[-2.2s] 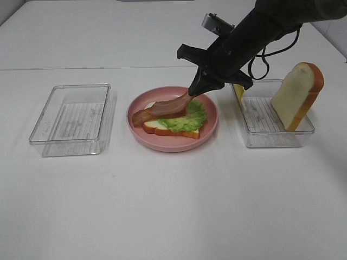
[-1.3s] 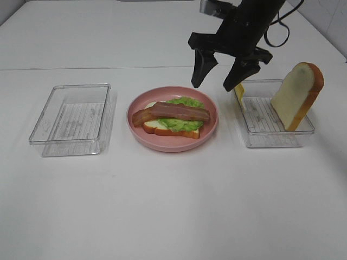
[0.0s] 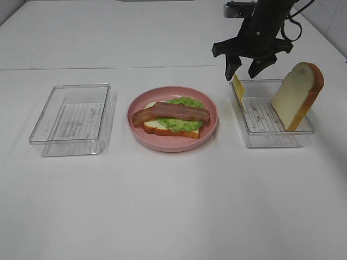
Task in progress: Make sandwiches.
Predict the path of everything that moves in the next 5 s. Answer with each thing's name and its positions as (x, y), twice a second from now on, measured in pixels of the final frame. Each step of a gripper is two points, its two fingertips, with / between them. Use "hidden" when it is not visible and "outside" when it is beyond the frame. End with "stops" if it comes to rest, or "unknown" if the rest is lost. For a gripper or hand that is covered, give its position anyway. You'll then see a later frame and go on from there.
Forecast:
yellow cheese slice: (239, 92) (239, 92) (239, 92) (239, 92) (240, 86) (209, 77) (174, 78) (149, 102) (164, 110) (169, 113) (171, 115)
black robot gripper: (228, 80)/(252, 77) (232, 87)/(246, 85) (233, 88)/(245, 87) (235, 89)/(244, 88) (239, 81)/(241, 80) (208, 70)/(210, 71) (173, 71)/(175, 72) (150, 93)/(153, 95) (169, 100)/(171, 101) (168, 92)/(190, 92) (204, 61)/(240, 57)

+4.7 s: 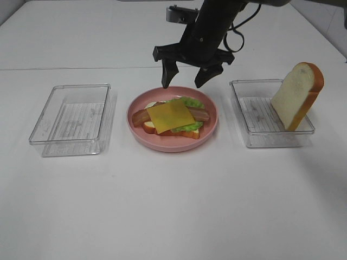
white bread slice: (298, 96) (298, 96) (298, 96) (298, 96) (298, 96) (297, 96) (293, 94) (265, 71) (211, 68) (178, 83) (172, 92)
black robot gripper: (165, 88)/(198, 87) (224, 48)/(261, 43) (263, 36)/(303, 34) (299, 30)/(339, 32) (292, 75)/(330, 78) (293, 81)/(321, 81) (300, 81)/(313, 79) (275, 56)/(288, 56) (225, 54)/(236, 59) (192, 72)/(202, 80) (186, 82)/(195, 90)

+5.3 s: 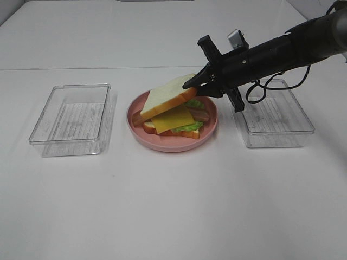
white bread slice: (169, 97) (172, 102) (173, 107) stops
black robot gripper: (183, 87)/(192, 95) (177, 82)/(198, 109) (190, 93)/(219, 114) (241, 75)/(279, 84) (291, 66)/(336, 67) outside outside outside outside outside outside

